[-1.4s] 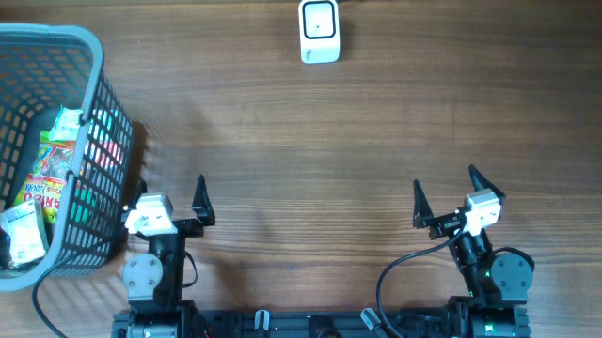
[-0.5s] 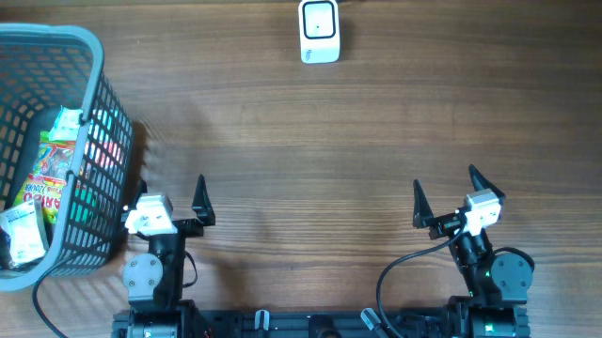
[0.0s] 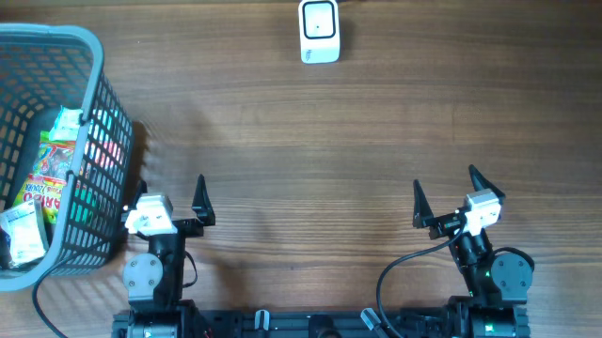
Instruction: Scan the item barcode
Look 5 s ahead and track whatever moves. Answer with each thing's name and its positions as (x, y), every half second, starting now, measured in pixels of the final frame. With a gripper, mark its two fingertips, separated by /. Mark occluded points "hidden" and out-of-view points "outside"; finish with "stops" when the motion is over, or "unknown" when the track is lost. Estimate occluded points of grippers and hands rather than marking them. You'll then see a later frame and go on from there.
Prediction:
jar with green lid: (86, 200) (86, 200) (86, 200) (86, 200) hidden hidden hidden hidden hidden hidden (280, 187)
robot's left gripper: (147, 181)/(198, 178) (179, 176)/(225, 185) (191, 155)/(235, 163) (1, 154)/(22, 91) (48, 228)/(59, 177) (92, 235)/(104, 196) (21, 178)/(34, 145) (176, 88)/(210, 81) (288, 159)/(311, 174) (258, 172)/(290, 201) (47, 121)/(89, 70)

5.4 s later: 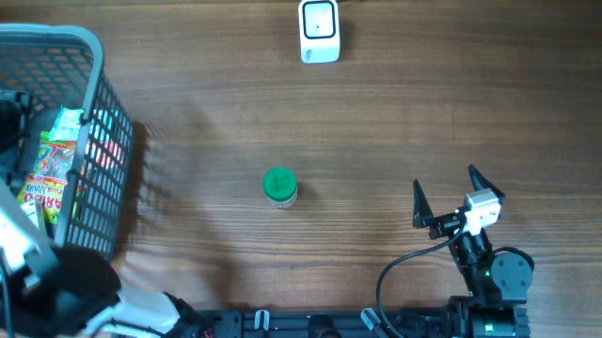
small pink packet: (106, 152) (106, 152) (161, 123) (233, 113) (349, 164) (343, 164) (337, 164) stops
robot's left gripper: (21, 171)/(29, 115) (103, 188)/(111, 149) (39, 119)/(39, 119) (256, 112)/(256, 112) (336, 161)/(339, 162) (247, 51)/(305, 59) (15, 198)/outside (72, 194)/(44, 165) (71, 182)/(71, 182) outside (86, 204)/(61, 174)

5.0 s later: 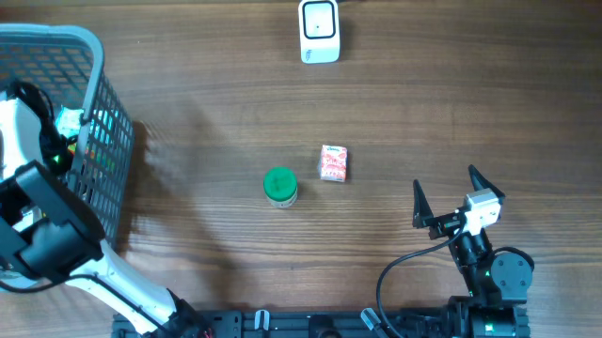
green Haribo candy bag: (57, 182) (164, 168) (270, 153) (358, 146) (367, 165) (375, 180) stops
teal wipes packet: (80, 126) (80, 126) (80, 126) (80, 126) (80, 126) (80, 126) (81, 126) (83, 126) (85, 126) (120, 81) (211, 109)
robot's left gripper: (86, 204)/(61, 174) (73, 189)/(72, 188) (18, 104)/(18, 104) (366, 146)/(366, 146) (351, 123)/(385, 151) (33, 145)/(47, 82) (57, 138)/(66, 90) (87, 151)/(94, 111) (98, 129)/(98, 128) (13, 88)/(13, 87) (334, 165)/(334, 165)

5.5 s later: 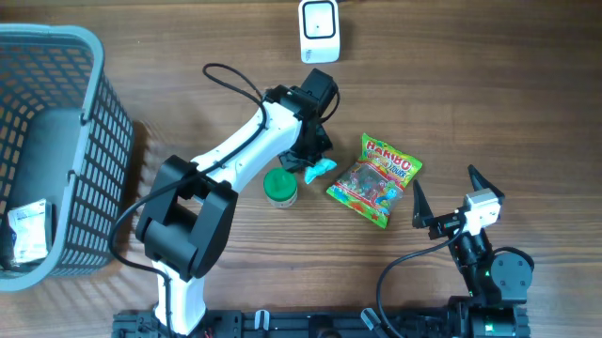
white pouch: (29, 232) (29, 232) hidden (29, 232) (29, 232) (31, 231) hidden (36, 195) (37, 194) (40, 190) (41, 182)
robot's left gripper: (311, 161)/(311, 161) (322, 157)/(323, 157) (156, 54)/(221, 35) outside (48, 227)/outside (42, 232)/outside (60, 226)/(29, 218) (61, 184)/(53, 180) (26, 184)/outside (60, 206)/(22, 185) (50, 197)/(40, 191)

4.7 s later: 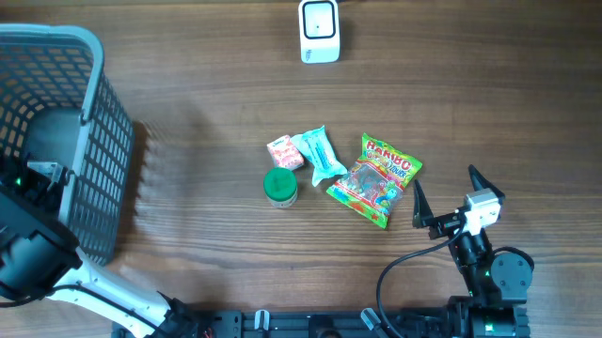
white pouch: (41, 188) (46, 164) (68, 84) (266, 130) (269, 140) (261, 146) (256, 150) stops
robot's left gripper: (59, 205)/(21, 184) (41, 186)/(30, 179) (64, 112)/(51, 94) (239, 141)/(247, 121) (249, 146)/(257, 129) (260, 139)/(260, 138) (272, 131)/(272, 131) (264, 138)/(264, 138) (260, 109)/(260, 109) (262, 62)/(262, 62) (45, 32)/(55, 28)
robot's right gripper: (416, 182)/(467, 167) (416, 182)/(467, 167) (416, 182)/(467, 167) (416, 182)/(467, 167) (416, 182)/(467, 167) (416, 182)/(467, 167) (416, 182)/(466, 167) (416, 182)/(467, 167) (416, 182)/(467, 167) (389, 211)/(400, 196) (426, 202)/(460, 220)

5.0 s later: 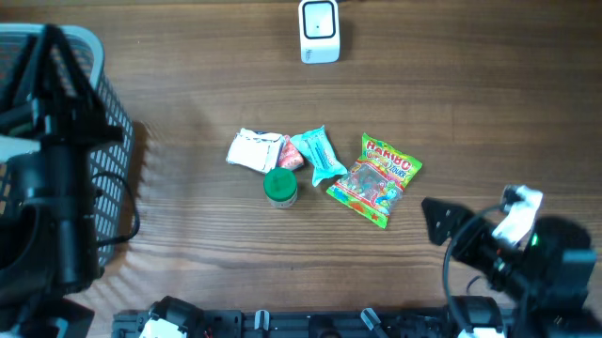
green Haribo candy bag: (375, 180) (375, 180) (375, 180) (374, 176) (364, 156) (345, 150) (326, 143) (345, 123) (389, 92) (381, 60) (337, 28)
robot's left gripper: (45, 32)/(55, 28) outside/(8, 84) outside outside outside outside outside/(91, 334) (16, 277)/(102, 326) (115, 238)/(163, 229) (138, 262)/(182, 246) (153, 293)/(195, 272)
robot's right gripper: (426, 202)/(460, 220) (418, 148)/(455, 173) (369, 152)/(405, 170) (363, 175)/(373, 180) (355, 127)/(357, 128) (316, 153)/(316, 153) (317, 152)/(317, 152) (319, 143)/(319, 143) (364, 87)/(365, 88) (397, 42)/(399, 42) (339, 1)/(340, 1)

